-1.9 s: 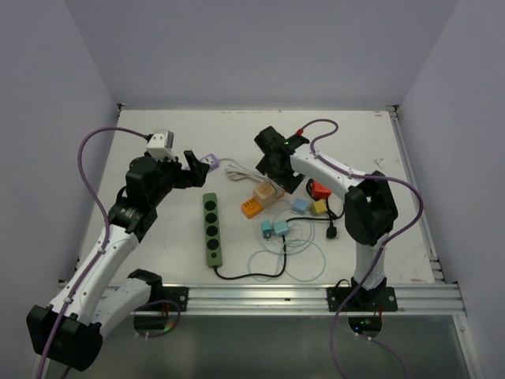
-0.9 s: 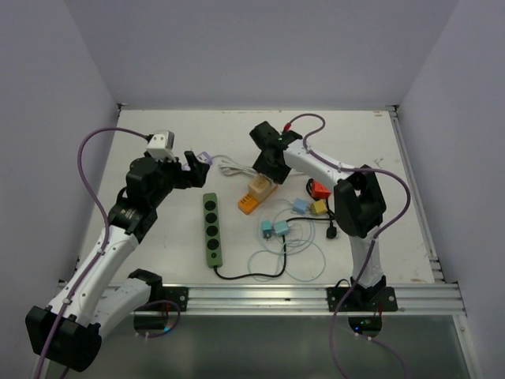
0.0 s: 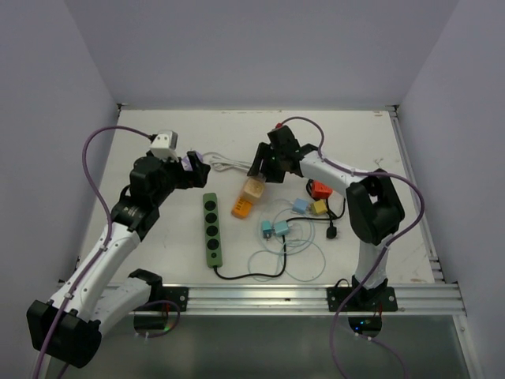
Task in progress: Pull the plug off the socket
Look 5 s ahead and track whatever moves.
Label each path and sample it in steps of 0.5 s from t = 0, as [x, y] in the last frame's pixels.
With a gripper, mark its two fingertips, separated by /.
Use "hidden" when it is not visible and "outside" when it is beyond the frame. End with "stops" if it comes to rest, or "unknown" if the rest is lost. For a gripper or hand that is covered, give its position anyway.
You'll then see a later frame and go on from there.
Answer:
small white plug: [260, 177] [262, 164] [288, 163] [322, 157] [342, 155] [344, 164] [343, 168] stops
robot's left gripper: [183, 165]/[209, 166] [183, 165]/[209, 167] [183, 165]/[209, 167] [182, 166]/[208, 168] [181, 167]/[207, 169] [181, 168]/[208, 169] [181, 167]/[208, 169] [169, 163]/[197, 163] stops
robot's right gripper: [250, 175]/[264, 180] [255, 159]/[271, 162] [271, 169]/[287, 173] [319, 151]/[333, 159] [342, 148]/[355, 156] [341, 155]/[356, 163] [336, 142]/[360, 154] [266, 149]/[292, 156] [232, 172]/[258, 177] [238, 179]/[264, 183] [239, 189]/[259, 192]

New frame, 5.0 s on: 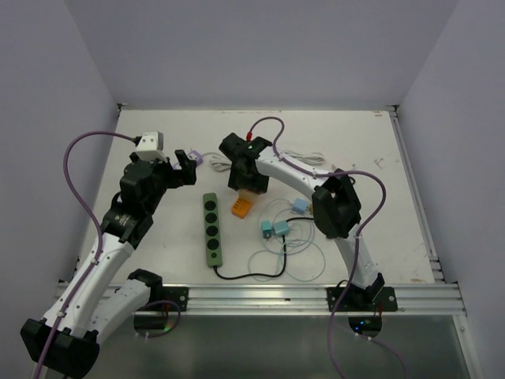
orange power strip: [248, 197] [252, 201] [253, 188] [255, 186] [256, 185] [258, 183] [257, 185] [254, 186] [251, 180] [253, 181] [231, 184]
beige cube adapter: [249, 190] [253, 195] [262, 184] [265, 181] [266, 180] [268, 181] [267, 184] [263, 186] [262, 180] [264, 181] [270, 183]
robot's left gripper: [166, 162]/[195, 161] [174, 163]/[202, 164] [216, 177]/[234, 184] [228, 195]/[246, 201] [239, 196]/[256, 200] [249, 197]/[256, 198] [247, 199]/[254, 200] [244, 200]/[251, 202] [241, 194]/[247, 194] [241, 194]/[249, 195] [221, 198]/[227, 197]
robot's right gripper: [239, 189]/[259, 192] [245, 194]/[262, 197] [254, 182]/[269, 186] [257, 180]/[271, 185] [258, 180]/[271, 184] [260, 183]/[272, 188] [257, 188]/[271, 191] [257, 190]/[271, 193] [257, 184]/[269, 187] [256, 186]/[270, 188] [265, 187]/[278, 190]

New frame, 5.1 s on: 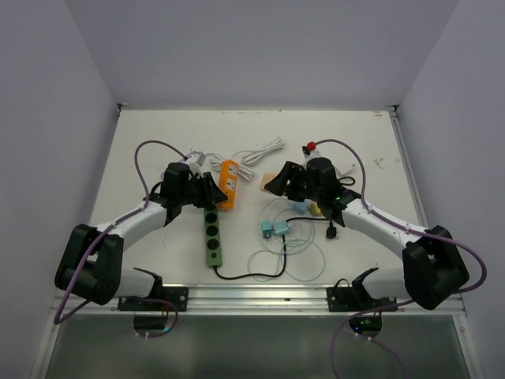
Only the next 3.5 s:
orange power strip: [227, 185] [235, 186] [241, 196] stops
beige cube adapter: [271, 183] [276, 181] [289, 178] [289, 179] [287, 185] [286, 189] stops
robot's left gripper: [221, 198]/[227, 197] [229, 201]/[235, 201] [224, 206]/[240, 205] [202, 174]/[225, 178] [172, 186]/[200, 190] [159, 183]/[189, 185] [145, 183]/[177, 181] [140, 184]/[172, 180]
robot's right gripper: [266, 187]/[278, 190] [271, 184]/[285, 187] [284, 180]/[299, 183] [281, 180]/[296, 182] [275, 173]/[298, 176] [296, 159]/[324, 161] [326, 199]/[354, 205] [322, 198]/[351, 204]

